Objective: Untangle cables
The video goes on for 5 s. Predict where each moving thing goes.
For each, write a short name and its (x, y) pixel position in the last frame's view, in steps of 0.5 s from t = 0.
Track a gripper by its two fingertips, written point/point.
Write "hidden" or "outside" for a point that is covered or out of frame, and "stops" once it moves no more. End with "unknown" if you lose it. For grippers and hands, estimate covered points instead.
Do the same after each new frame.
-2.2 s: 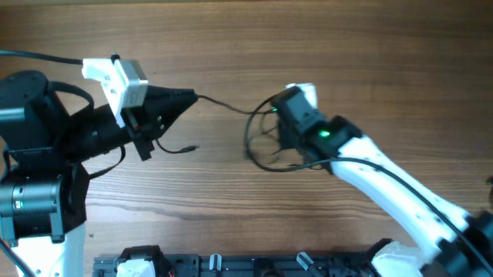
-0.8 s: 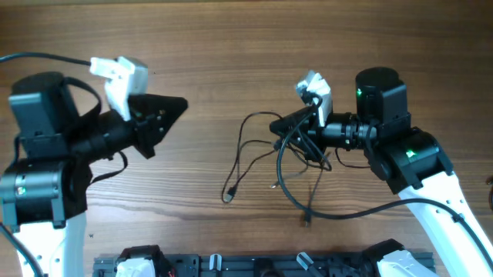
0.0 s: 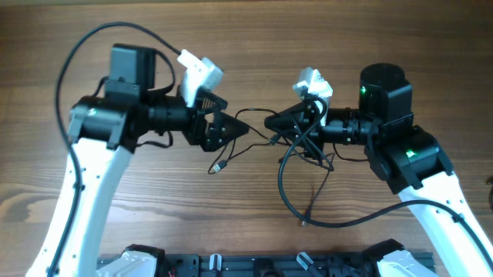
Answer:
thin black USB cable: (258, 140) (245, 131) (232, 121) (220, 112) (194, 115) (179, 133) (171, 131) (168, 129) (158, 120) (148, 114) (146, 120)
thicker black cable: (308, 162) (299, 158) (290, 154) (281, 150) (265, 150) (261, 151) stops
robot's left gripper: (229, 106)/(248, 129) (248, 118)/(248, 118) (188, 94)/(188, 94) (226, 92)/(226, 92) (180, 97)/(180, 97) (142, 123)/(142, 123) (139, 121)/(139, 121) (135, 114)/(135, 114) (123, 94)/(123, 94) (112, 77)/(112, 77) (109, 74)/(109, 74)
robot's right gripper: (266, 122)/(267, 122) (267, 124)/(267, 123) (278, 131)/(308, 110) (269, 141)/(294, 120) (265, 142)/(290, 124) (245, 164)/(264, 140) (228, 171)/(245, 146) (207, 156)/(220, 132) (200, 173)/(201, 147) (209, 139)/(231, 119) (194, 159)/(196, 134)

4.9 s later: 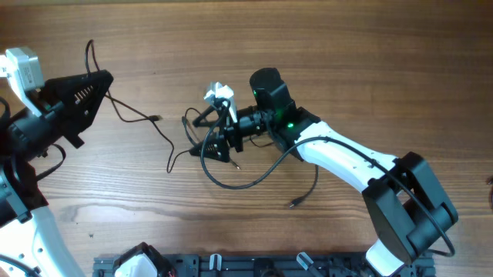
thin black USB cable: (146, 120) (145, 120) (145, 119) (147, 110) (184, 97) (259, 85) (295, 83) (304, 86) (339, 77) (430, 68) (464, 100)
thicker black cable: (258, 152) (259, 156) (259, 157) (257, 152) (263, 151) (274, 154) (278, 158) (278, 163) (276, 164) (273, 177) (270, 180)
robot's left gripper: (109, 75)/(109, 75) (109, 76)/(109, 76) (112, 80)/(112, 80) (111, 80)/(111, 80) (95, 88)/(122, 91) (110, 99)/(132, 96) (156, 106)/(175, 111) (175, 115)/(196, 125) (173, 115)/(195, 125) (173, 121)/(193, 128) (175, 125)/(194, 132)
robot's right gripper: (191, 151)/(194, 124) (182, 177)/(183, 149) (163, 159)/(168, 137) (172, 130)/(172, 130) (217, 75)/(217, 75) (325, 57)/(325, 56) (242, 119)/(242, 119) (291, 86)/(291, 86) (412, 26)/(412, 26) outside outside

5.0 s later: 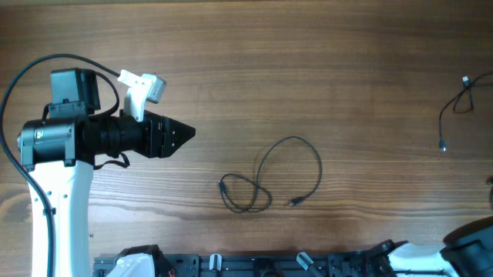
thin black USB cable: (464, 100) (465, 113) (479, 109) (480, 119) (482, 121) hidden hidden (484, 123) (485, 115) hidden (486, 123)
robot's left gripper: (175, 125)/(194, 132) (175, 125)/(194, 132) (175, 125)/(194, 132) (175, 125)/(194, 132) (184, 127)/(202, 136) (184, 127)/(202, 136) (185, 127)/(202, 136) (185, 128)/(202, 135) (185, 129)/(201, 136) (182, 119)/(202, 129) (156, 105)/(189, 110)
robot's right gripper: outside outside outside outside (483, 95)/(486, 130) (423, 102)/(424, 102) (444, 108)/(444, 108) outside (462, 108)/(463, 115) (387, 98)/(397, 114) (290, 136)/(309, 138)

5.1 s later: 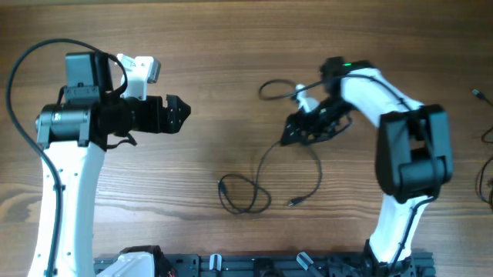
thicker black cable: (270, 180) (257, 190) (241, 148) (233, 111) (262, 120) (274, 117) (276, 108) (277, 99) (280, 109) (288, 88) (288, 86)
robot's left gripper: (156, 108)/(189, 111) (158, 114)/(190, 114) (163, 118)/(187, 117) (187, 125)/(190, 124) (208, 124)/(209, 124) (251, 140)/(252, 140) (252, 120)/(252, 120) (254, 108)/(259, 110) (267, 115)/(286, 123) (278, 113)/(294, 118) (282, 96)/(286, 96)
robot's right gripper: (281, 145)/(302, 144) (255, 167)/(277, 160) (255, 155)/(256, 155) (270, 89)/(270, 89) (294, 93)/(295, 93) (288, 86)/(288, 85) (282, 88)/(283, 87) (285, 89)/(285, 89) (286, 90)/(287, 90) (303, 66)/(303, 66) (304, 71)/(304, 71)

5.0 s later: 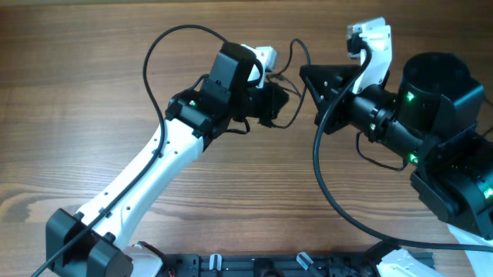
thicker black cable: (288, 86) (293, 88) (287, 115) (326, 77) (338, 62) (337, 50) (321, 62) (324, 86) (320, 80) (285, 108) (256, 112)
robot's left gripper: (282, 96)/(286, 96) (276, 60)/(285, 56) (304, 46)/(310, 43) (286, 73)/(292, 71) (287, 97)/(316, 98) (281, 108)/(309, 122) (276, 96)/(305, 114) (283, 81)/(308, 96) (285, 75)/(305, 84) (279, 71)/(305, 81) (265, 68)/(291, 78)
robot's right gripper: (304, 71)/(304, 71) (305, 86)/(305, 86) (299, 92)/(300, 92) (342, 63)/(343, 63) (357, 42)/(358, 42) (354, 29)/(354, 29) (341, 41)/(341, 41) (349, 68)/(355, 66) (338, 67)/(348, 65) (330, 73)/(386, 71) (283, 123)/(321, 94)

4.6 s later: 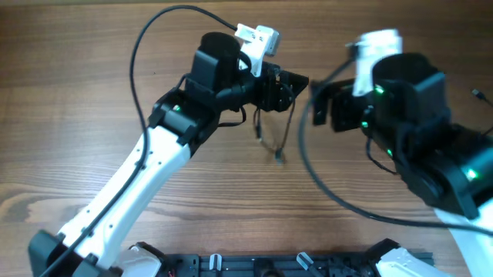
thicker black cable: (276, 115) (250, 111) (241, 109) (244, 111) (245, 109) (248, 107) (249, 99) (260, 90) (273, 81) (269, 72) (267, 70)
robot's left gripper: (281, 70)/(307, 81) (251, 63)/(278, 70) (222, 58)/(250, 61) (223, 59)/(251, 62) (224, 59)/(252, 62) (223, 63)/(252, 66) (216, 82)/(248, 85) (228, 88)/(256, 97) (240, 90)/(264, 104) (238, 90)/(262, 103) (247, 73)/(268, 90)
robot's right gripper: (311, 86)/(363, 75) (280, 123)/(318, 92) (251, 121)/(276, 88) (241, 113)/(259, 92) (237, 105)/(249, 90) (239, 100)/(239, 100) (243, 93)/(243, 93) (249, 92)/(250, 92) (276, 61)/(277, 61) (273, 64)/(273, 64) (273, 66)/(273, 66)

